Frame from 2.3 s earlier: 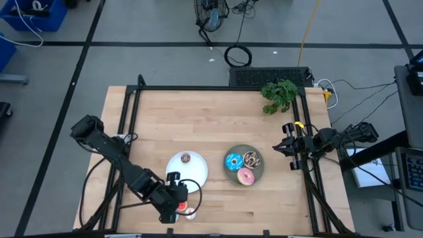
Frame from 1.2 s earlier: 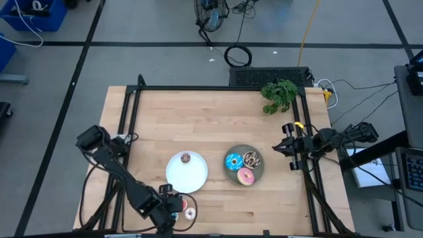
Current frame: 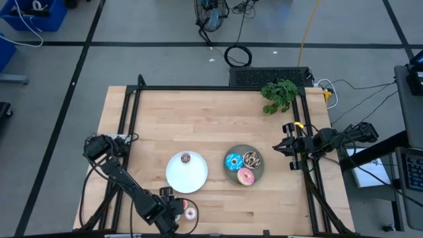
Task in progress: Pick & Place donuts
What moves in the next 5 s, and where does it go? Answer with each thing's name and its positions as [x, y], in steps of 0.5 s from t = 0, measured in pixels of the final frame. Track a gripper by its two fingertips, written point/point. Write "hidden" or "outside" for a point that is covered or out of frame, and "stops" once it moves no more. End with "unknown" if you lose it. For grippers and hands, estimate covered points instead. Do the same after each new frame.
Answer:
robot's left gripper: [175, 206]/[175, 217] [175, 211]/[175, 217] [171, 217]/[171, 217] [171, 188]/[171, 189] [175, 168]/[175, 168] [178, 169]/[178, 170] [180, 170]/[180, 174] [180, 165]/[181, 177] [179, 165]/[180, 176] [181, 167]/[181, 176] [181, 172]/[181, 176]

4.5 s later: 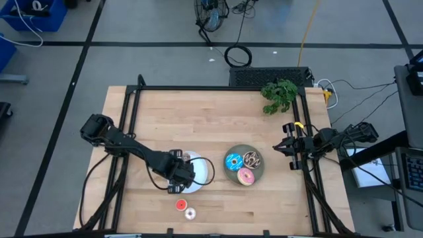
robot's left gripper: [181, 168]/[181, 176] [181, 173]/[181, 177] [181, 166]/[182, 181] [182, 171]/[182, 176] [180, 171]/[180, 172] [181, 175]/[181, 176] [181, 174]/[181, 175] [183, 170]/[183, 173] [182, 171]/[182, 173] [190, 192]/[190, 194] [190, 204]/[189, 206]

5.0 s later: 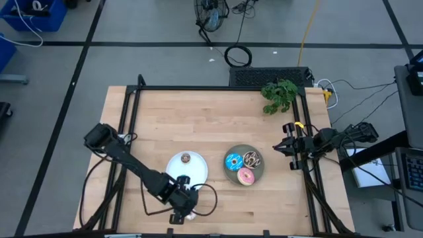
robot's left gripper: [190, 204]/[189, 206] [182, 207]/[181, 213] [185, 207]/[183, 218] [182, 206]/[179, 216] [182, 205]/[179, 215] [181, 202]/[178, 212] [181, 203]/[179, 212] [179, 207]/[178, 208] [176, 197]/[176, 198] [175, 182]/[175, 182] [188, 164]/[188, 164]

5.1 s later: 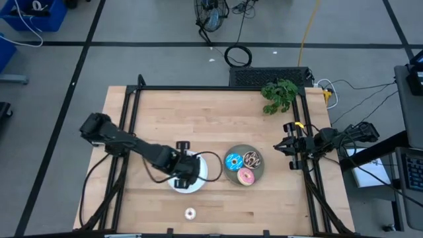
robot's left gripper: [191, 163]/[191, 164] [196, 169]/[196, 170] [197, 172]/[196, 175] [198, 167]/[197, 178] [189, 164]/[189, 175] [172, 166]/[172, 166] [177, 171]/[177, 171] [184, 180]/[184, 180] [187, 186]/[187, 186] stops

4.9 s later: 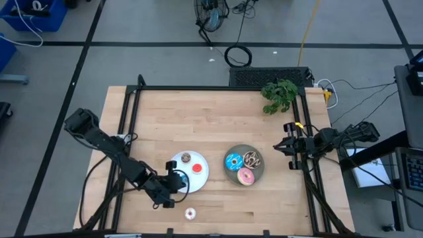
small white donut: [190, 214] [190, 214] [190, 214] hidden hidden hidden hidden hidden hidden [172, 172] hidden
robot's left gripper: [187, 185]/[187, 187] [189, 195]/[189, 197] [200, 210]/[199, 212] [195, 208]/[194, 212] [194, 206]/[192, 216] [195, 209]/[192, 216] [192, 213]/[192, 216] [192, 206]/[191, 207] [185, 194]/[185, 194] [170, 169]/[170, 170] [178, 169]/[178, 169]

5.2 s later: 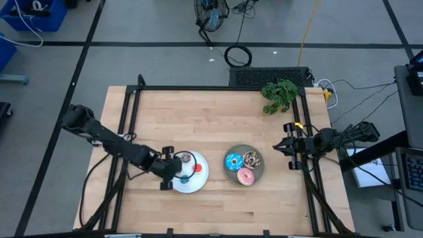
robot's left gripper: [180, 171]/[180, 171] [180, 171]/[180, 172] [179, 167]/[179, 175] [180, 160]/[180, 169] [176, 159]/[176, 160] [159, 132]/[159, 132] [161, 137]/[161, 137] [163, 139]/[163, 139] [165, 142]/[165, 142] [166, 139]/[167, 140] [166, 139]/[166, 139]

